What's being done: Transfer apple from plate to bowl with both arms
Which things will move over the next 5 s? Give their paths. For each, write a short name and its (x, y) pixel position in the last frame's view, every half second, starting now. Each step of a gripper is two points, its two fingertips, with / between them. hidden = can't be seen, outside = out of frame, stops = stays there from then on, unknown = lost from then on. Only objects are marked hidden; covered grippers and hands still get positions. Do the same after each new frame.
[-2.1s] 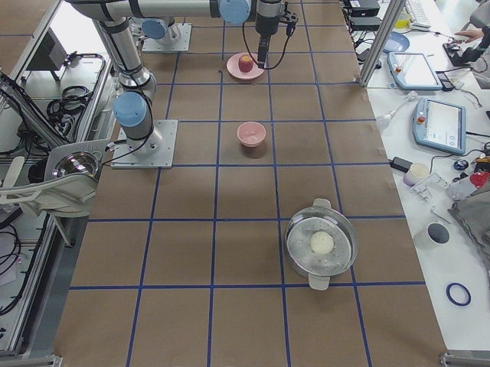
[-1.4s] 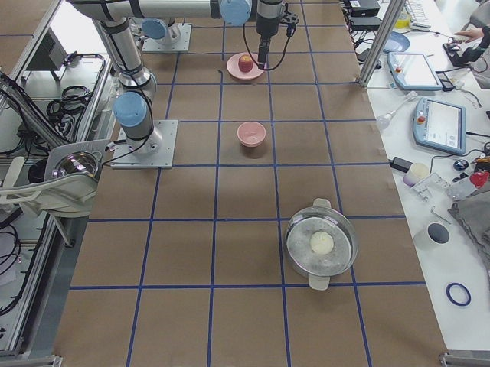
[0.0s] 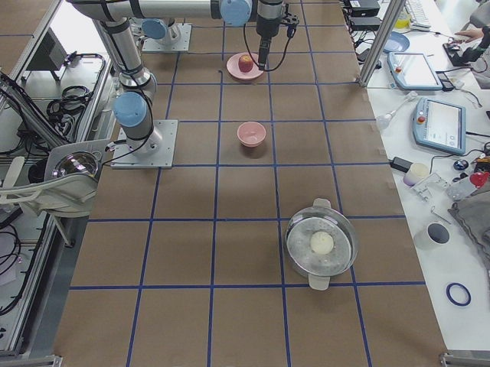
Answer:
right gripper: (261, 70)/(262, 65) (261, 69)/(262, 64) (262, 68)/(262, 63) (260, 68)/(261, 63) (259, 68)/(259, 63) (259, 70)/(259, 65) (259, 72)/(260, 67) (260, 75)/(261, 70) (264, 97)/(265, 92) (269, 122)/(269, 117) (272, 145)/(272, 139)

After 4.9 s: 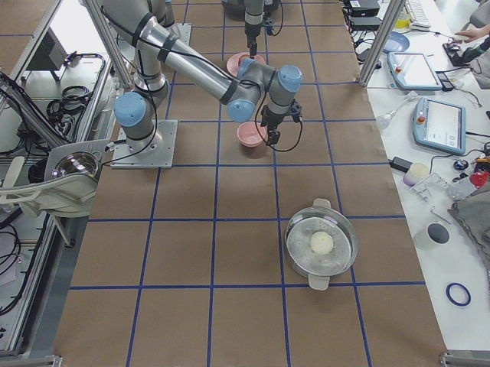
red apple: (246, 63) (246, 63) (248, 62) (250, 61) (255, 55) (261, 48) (266, 42) hidden hidden hidden (256, 83)
pink bowl: (251, 134) (251, 134) (253, 133) (254, 132) (255, 119) (255, 101) (255, 89) (253, 94) stops
left gripper: (253, 57)/(253, 51) (249, 65)/(249, 59) (251, 65)/(251, 59) (253, 64)/(253, 58) (258, 58)/(258, 52) (263, 50)/(263, 45) (267, 46)/(267, 40) (263, 52)/(263, 46) (261, 62)/(261, 56) (258, 74)/(258, 68) (257, 84)/(257, 78)
right gripper: (273, 144)/(273, 138) (265, 149)/(263, 143) (263, 147)/(262, 142) (261, 144)/(261, 140) (260, 131)/(259, 128) (258, 115)/(258, 112) (258, 103)/(258, 100) (260, 105)/(260, 101) (265, 109)/(265, 104) (272, 115)/(272, 109) (278, 119)/(279, 113)

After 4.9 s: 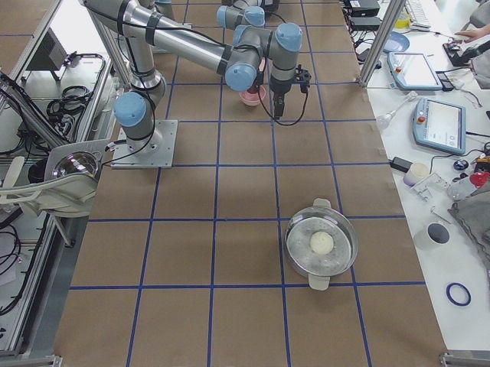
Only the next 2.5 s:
red apple: (256, 83) (255, 86) (254, 90) (253, 94) stops
left gripper: (256, 85)/(256, 79) (257, 76)/(257, 70) (259, 68)/(259, 62) (260, 59)/(260, 53) outside outside
right gripper: (278, 119)/(279, 113) (279, 115)/(279, 109) (279, 111)/(280, 106) (280, 107)/(281, 102) (268, 87)/(268, 81) (256, 67)/(256, 62)

